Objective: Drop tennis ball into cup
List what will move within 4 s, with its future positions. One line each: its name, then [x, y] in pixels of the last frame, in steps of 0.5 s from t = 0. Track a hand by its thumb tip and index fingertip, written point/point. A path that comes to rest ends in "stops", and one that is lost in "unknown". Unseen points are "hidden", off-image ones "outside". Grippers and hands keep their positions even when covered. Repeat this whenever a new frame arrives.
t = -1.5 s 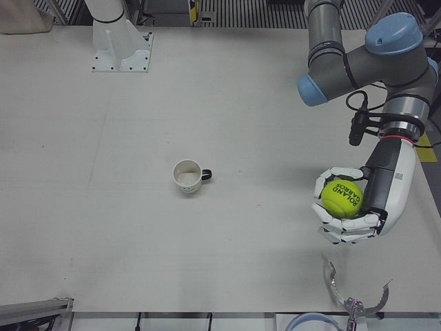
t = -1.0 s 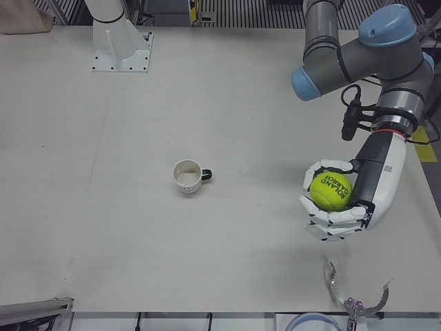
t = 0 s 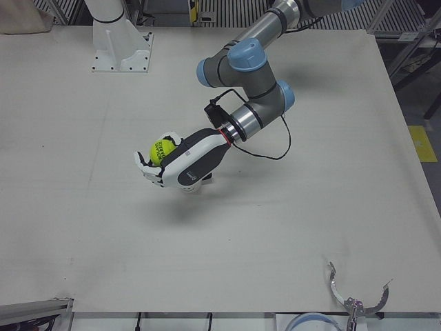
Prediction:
yellow tennis ball: [164, 153] [168, 152] [173, 150] [179, 149] hidden hidden hidden hidden [190, 178]
white five-fingered robot hand: [158, 142]/[136, 153] [161, 141]/[135, 162] [163, 141]/[134, 171] [171, 139]/[142, 181] [176, 132]/[147, 184] [190, 130]/[169, 192] [219, 139]/[221, 212] [248, 147]/[273, 233] [263, 152]/[300, 243]

